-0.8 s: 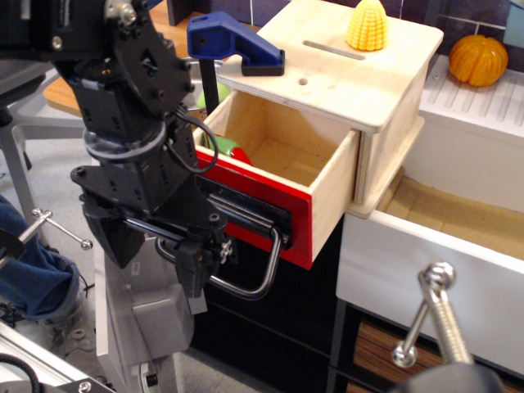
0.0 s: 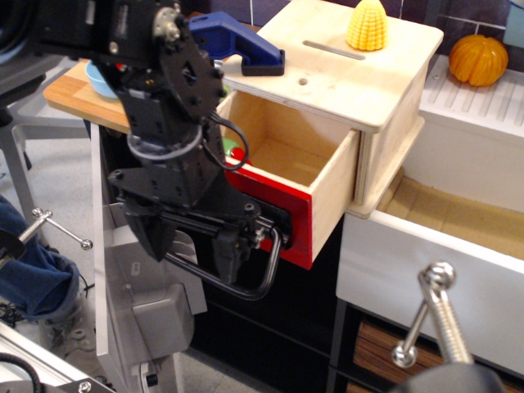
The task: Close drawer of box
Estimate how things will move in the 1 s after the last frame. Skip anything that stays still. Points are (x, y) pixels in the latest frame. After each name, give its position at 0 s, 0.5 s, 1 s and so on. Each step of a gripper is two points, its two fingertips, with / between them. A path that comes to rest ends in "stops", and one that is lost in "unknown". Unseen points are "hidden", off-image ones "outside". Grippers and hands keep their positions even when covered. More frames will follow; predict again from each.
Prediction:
wooden drawer with red front: (269, 180) (275, 176) (292, 154)
black robot gripper: (159, 260)/(229, 284) (196, 230)/(263, 253) (222, 191)/(288, 212)

